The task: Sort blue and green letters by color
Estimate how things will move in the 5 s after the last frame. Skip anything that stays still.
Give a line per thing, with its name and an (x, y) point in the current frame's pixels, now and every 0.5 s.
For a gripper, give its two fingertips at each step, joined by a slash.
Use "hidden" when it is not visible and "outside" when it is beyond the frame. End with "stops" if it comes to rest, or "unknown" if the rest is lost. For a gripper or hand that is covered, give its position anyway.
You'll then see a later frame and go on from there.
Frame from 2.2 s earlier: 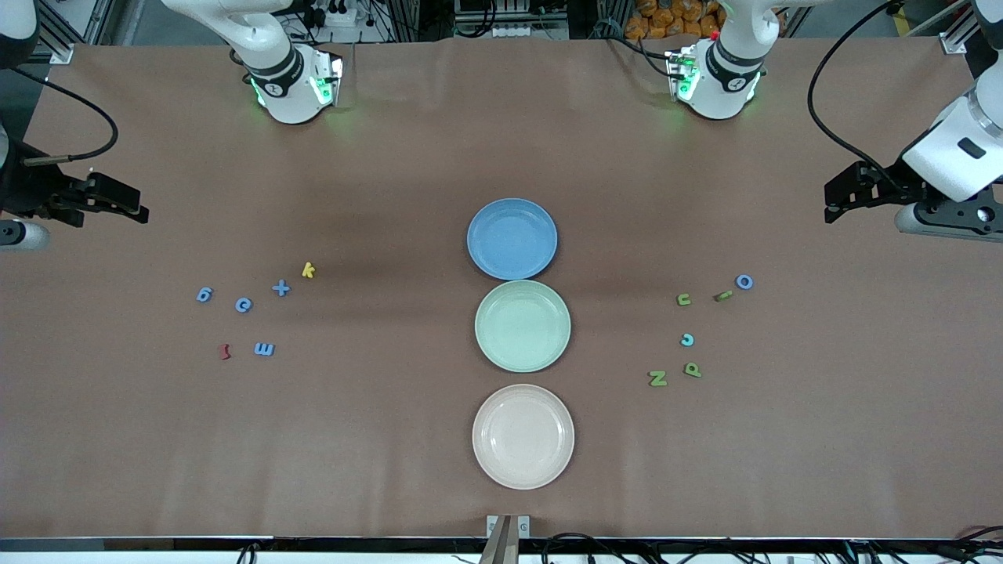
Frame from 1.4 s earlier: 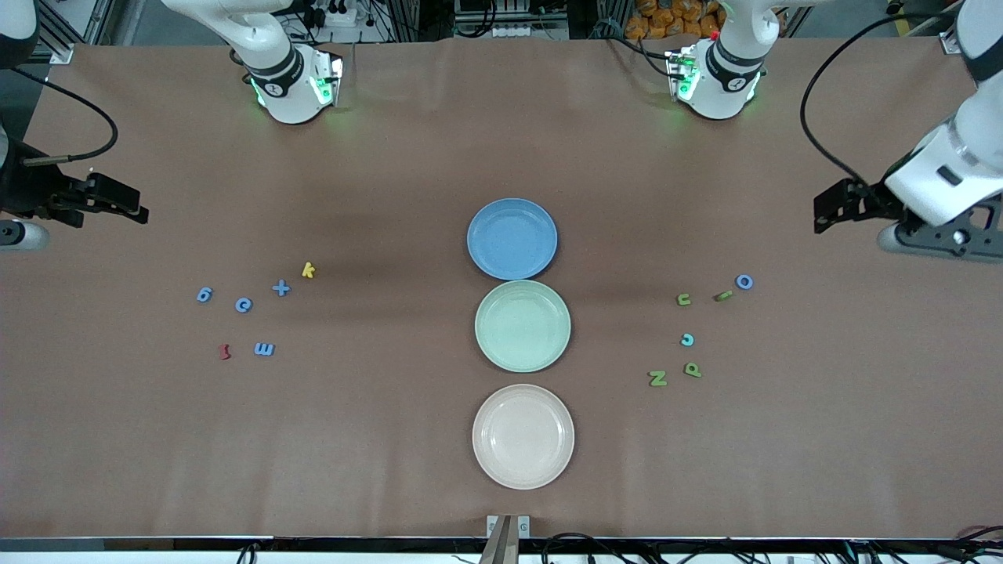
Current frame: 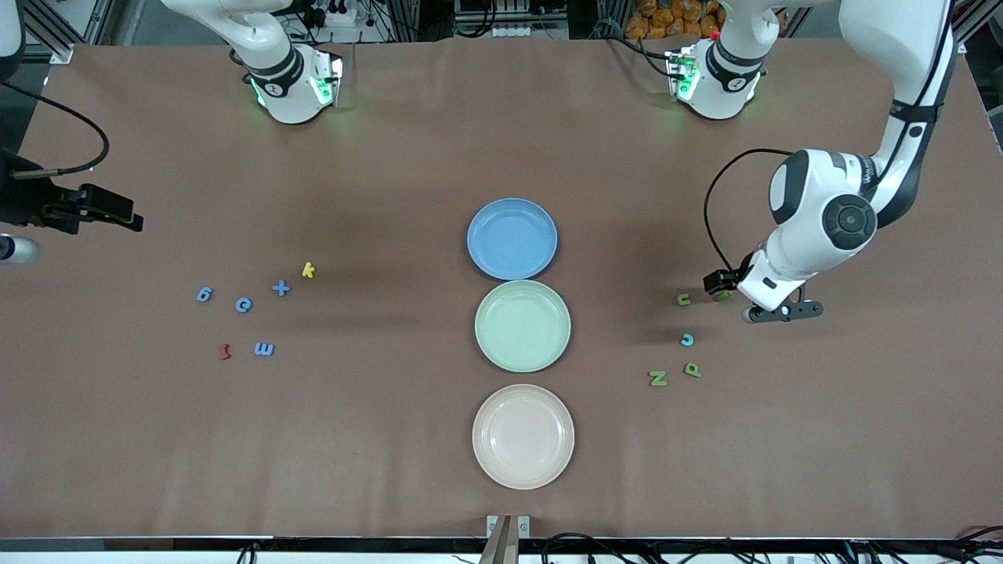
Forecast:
thin green letter: (722, 295) (722, 295) (722, 295) (722, 295) (722, 295) hidden hidden hidden hidden hidden (528, 315)
robot's left gripper: (711, 291)/(753, 287) (716, 296)/(755, 290) (712, 300)/(745, 293) (710, 300)/(741, 293) (708, 300)/(735, 293) (714, 299)/(727, 296) (707, 306)/(722, 303) (647, 307)/(663, 306) (556, 303)/(572, 304) (521, 307)/(541, 306) (547, 328)/(590, 325)
robot's right gripper: (82, 228)/(140, 225) (69, 253)/(125, 255) (78, 294)/(124, 303) (138, 303)/(176, 313) (171, 300)/(206, 310) (178, 293)/(212, 304) (184, 287)/(217, 297) (192, 284)/(218, 293) (199, 286)/(213, 291) stops

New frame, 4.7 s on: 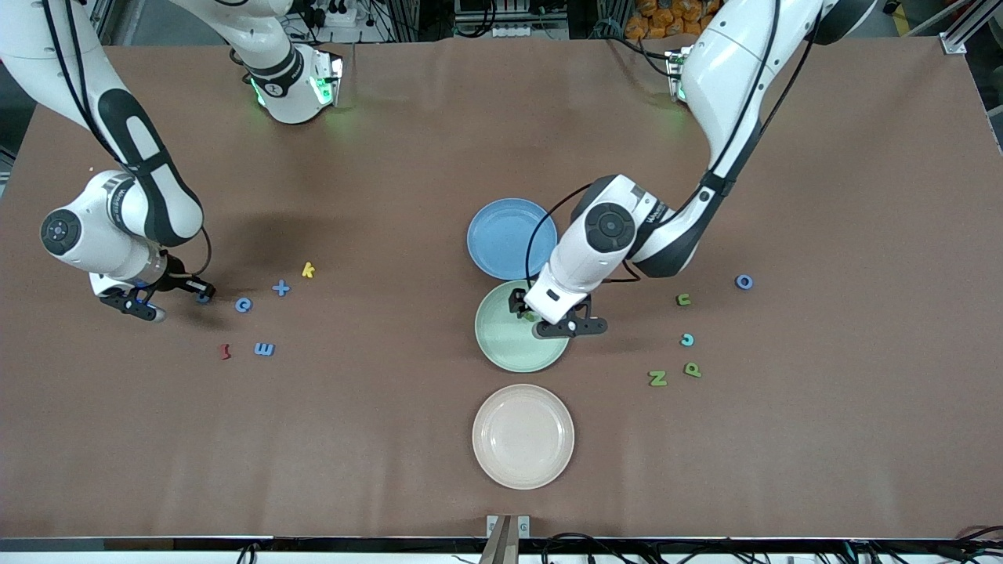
blue letter g: (204, 295) (205, 296) (212, 295) (250, 287) (332, 267) (407, 249) hidden hidden (500, 232) stops
robot's left gripper: (519, 314)/(553, 312) (591, 333)/(635, 336) (644, 314)/(686, 322) (673, 300)/(712, 303) (659, 298)/(691, 296) (665, 302)/(694, 300) (666, 301)/(689, 299) (673, 302)/(684, 301) (642, 329)/(654, 330) (553, 324)/(565, 324) (529, 320)/(555, 320)
robot's right gripper: (202, 288)/(211, 291) (204, 289)/(213, 293) (209, 289)/(218, 292) (246, 286)/(256, 288) (316, 278)/(327, 279) (405, 252)/(416, 252) (477, 243)/(488, 243) (496, 223)/(512, 224) (459, 239)/(497, 247) (375, 280)/(415, 292) (285, 312)/(326, 325)

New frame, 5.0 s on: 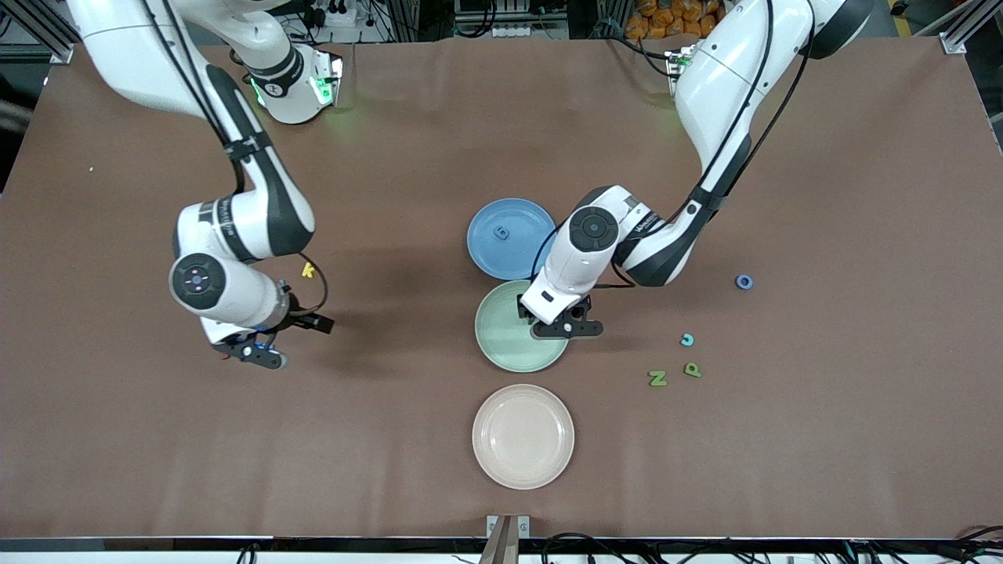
blue letter E: (263, 349) (263, 349) (263, 349) (263, 349) (263, 349) (263, 349) (268, 347) (296, 329) (354, 302) (415, 269) (475, 235)
robot's left gripper: (528, 320)/(555, 320) (547, 343)/(590, 346) (605, 368)/(647, 377) (636, 379)/(673, 387) (636, 380)/(669, 383) (638, 380)/(669, 380) (647, 382)/(663, 382) (636, 377)/(652, 378) (589, 368)/(605, 368) (530, 336)/(546, 334) (509, 326)/(538, 320)
robot's right gripper: (283, 312)/(324, 325) (241, 335)/(282, 340) (234, 340)/(274, 346) (239, 339)/(277, 346) (249, 342)/(279, 347) (257, 345)/(273, 350) (263, 344)/(278, 349) (287, 324)/(303, 329) (357, 293)/(373, 299) (433, 254)/(450, 257) (481, 222)/(499, 224)

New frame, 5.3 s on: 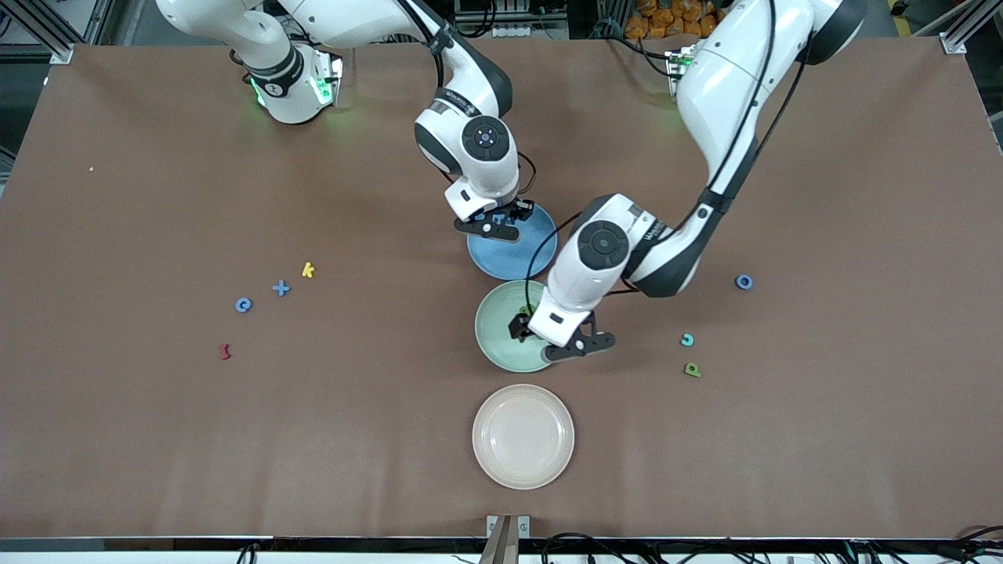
robot's left gripper: (519, 337)/(560, 328) (580, 351)/(625, 348) (634, 358)/(678, 366) (658, 362)/(702, 371) (677, 369)/(720, 378) (672, 368)/(713, 376) (684, 371)/(710, 376) (686, 372)/(702, 376) (652, 368)/(667, 372) (567, 343)/(583, 346) (516, 322)/(532, 324)
robot's right gripper: (492, 215)/(512, 219) (468, 232)/(506, 243) (388, 286)/(425, 303) (298, 315)/(329, 342) (264, 314)/(289, 343) (269, 287)/(294, 314) (267, 281)/(291, 309) (271, 278)/(293, 305) (268, 276)/(290, 303) (268, 278)/(288, 303) (277, 285)/(286, 297)

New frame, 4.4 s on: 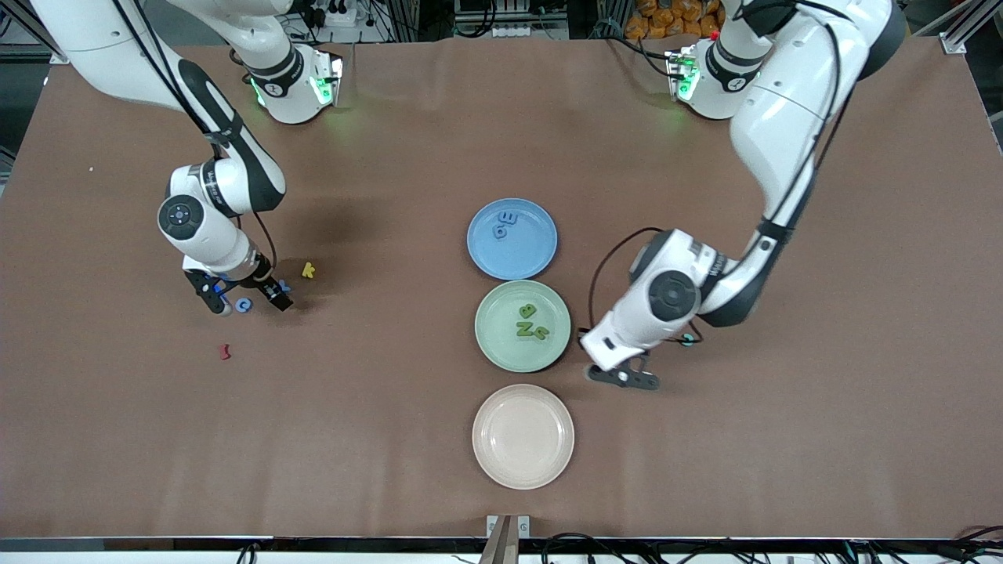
blue letter x: (281, 287) (281, 288) (282, 289) (287, 289) (352, 276) (418, 255) (485, 230) (514, 227) (509, 244) stops
robot's left gripper: (588, 351)/(604, 353) (526, 331)/(542, 333) (509, 323)/(538, 323) (538, 344)/(584, 342) (601, 344)/(654, 345) (676, 314)/(735, 315) (749, 276)/(811, 276) (783, 238)/(846, 238) (794, 221)/(859, 220) (801, 213)/(867, 212) (816, 212)/(881, 209)
robot's right gripper: (267, 277)/(287, 304) (276, 284)/(287, 297) (277, 287)/(286, 296) (277, 294)/(289, 301) (337, 288)/(350, 291) (405, 261)/(419, 263) (470, 233)/(484, 236) (496, 228)/(513, 233) (471, 230)/(507, 245) (400, 265)/(437, 284) (282, 304)/(321, 322)

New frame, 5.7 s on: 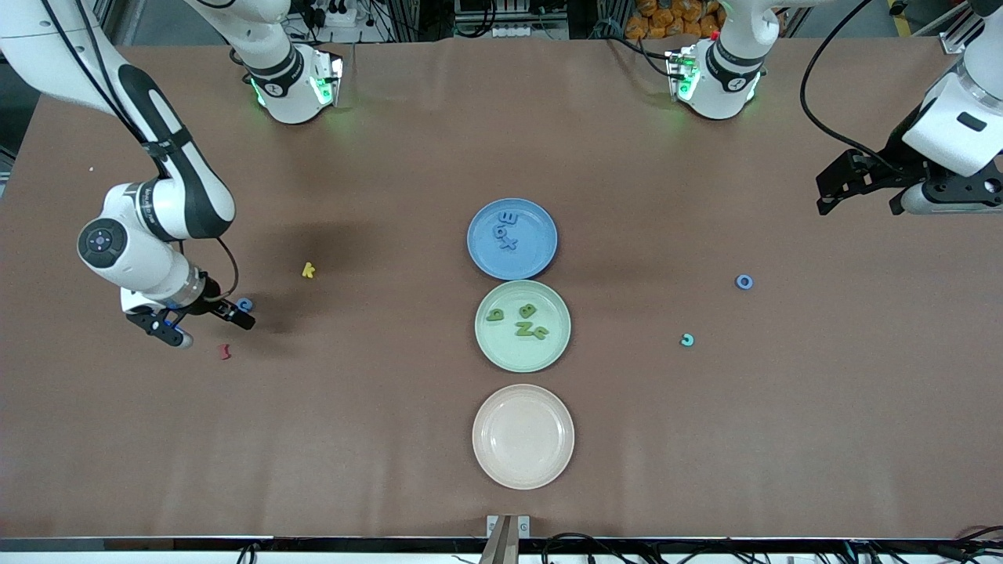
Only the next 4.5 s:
round blue letter G: (243, 304) (243, 304) hidden hidden hidden hidden hidden (300, 293) (383, 261) (461, 226)
robot's right gripper: (218, 307)/(250, 325) (214, 293)/(242, 315) (227, 289)/(253, 311) (228, 288)/(253, 310) (235, 294)/(252, 308) (238, 300)/(248, 308) (240, 302)/(251, 310) (284, 300)/(298, 305) (363, 271)/(378, 274) (442, 229)/(457, 231)

